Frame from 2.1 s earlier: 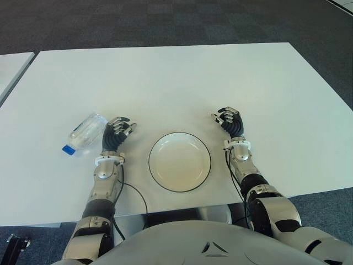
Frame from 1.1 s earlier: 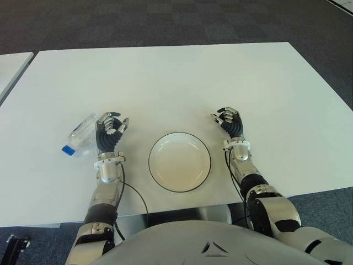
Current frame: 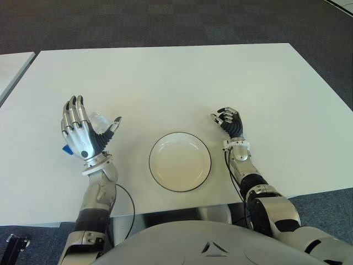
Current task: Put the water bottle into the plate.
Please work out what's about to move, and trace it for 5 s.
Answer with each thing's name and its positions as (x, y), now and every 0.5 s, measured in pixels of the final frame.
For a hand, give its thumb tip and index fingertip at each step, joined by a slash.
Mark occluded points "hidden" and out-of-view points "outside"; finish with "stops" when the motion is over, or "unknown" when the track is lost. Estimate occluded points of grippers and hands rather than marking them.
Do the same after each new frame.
clear water bottle with blue cap: (85, 134) (85, 134) (85, 133) (85, 129) (87, 125) (88, 124) (89, 123) (90, 122) (90, 122) (93, 121) (101, 119)
left robot hand: (120, 117)/(81, 96) (112, 115)/(72, 101) (105, 116)/(69, 106) (108, 119)/(77, 108) (110, 118)/(82, 105) (110, 116)/(83, 104) (111, 117)/(86, 106) (112, 118)/(88, 109) (112, 118)/(88, 109) (115, 118)/(90, 108) (123, 117)/(99, 106)

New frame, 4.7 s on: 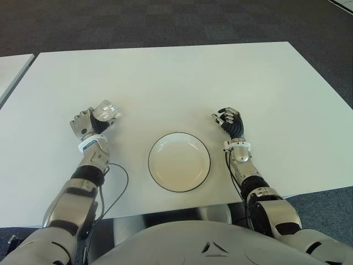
clear water bottle with blue cap: (94, 121) (106, 118) (123, 117) (150, 121) (168, 128) (174, 139) (180, 151) (183, 158) stops
left robot hand: (116, 118)/(92, 108) (128, 117)/(104, 104) (145, 120)/(123, 103) (169, 128)/(153, 105) (185, 139)/(174, 111) (189, 152)/(181, 124) (193, 166)/(189, 137) (195, 174)/(193, 145) (194, 175)/(194, 145) (193, 175)/(198, 145) (193, 171)/(198, 138)

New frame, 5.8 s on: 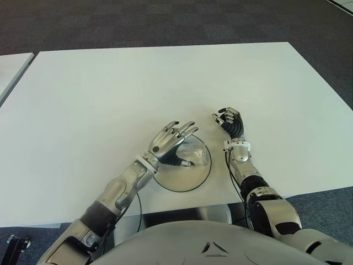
left robot hand: (194, 164)/(198, 129) (196, 160)/(197, 123) (198, 157)/(195, 119) (198, 155)/(191, 116) (188, 144)/(175, 106) (164, 121)/(138, 87) (147, 113)/(120, 86) (134, 115)/(113, 96) (134, 119)/(122, 106) (132, 120)/(124, 114) (131, 117)/(126, 114)

